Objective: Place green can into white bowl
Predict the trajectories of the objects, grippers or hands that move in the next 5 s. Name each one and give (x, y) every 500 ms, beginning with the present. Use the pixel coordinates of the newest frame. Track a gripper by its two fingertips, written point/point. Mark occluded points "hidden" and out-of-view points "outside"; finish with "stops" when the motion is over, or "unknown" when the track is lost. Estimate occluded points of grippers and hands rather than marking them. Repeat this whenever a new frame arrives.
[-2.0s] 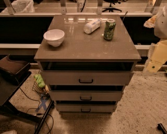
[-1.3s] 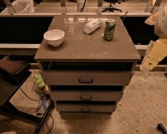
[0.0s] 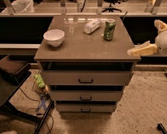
green can: (110, 30) (110, 30) (110, 30) (110, 30) (110, 30) (110, 30) (110, 30) (110, 29) (110, 29) (109, 27) (105, 23)
robot gripper: (128, 53)/(156, 22) (124, 47)/(151, 21) (118, 40)/(146, 20) (115, 33)/(142, 17) (110, 31)/(136, 17) (106, 30)/(131, 19) (103, 30)/(127, 20) (105, 28)/(116, 22) (105, 26)/(112, 22) (104, 25)/(112, 20) (100, 21)/(107, 16)

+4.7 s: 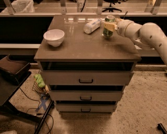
green can: (109, 26) (103, 21) (97, 17) (83, 15) (69, 13) (60, 20) (53, 24) (49, 27) (51, 26) (54, 25) (58, 26)
robot gripper: (104, 24)/(112, 19) (98, 19)/(105, 14) (91, 15)/(99, 9) (78, 12)/(86, 7) (63, 11)/(72, 5) (53, 18)/(62, 12) (46, 24)/(54, 16) (42, 26)/(50, 18) (44, 25)/(52, 17) (47, 24)/(55, 16) (51, 25)/(59, 18)

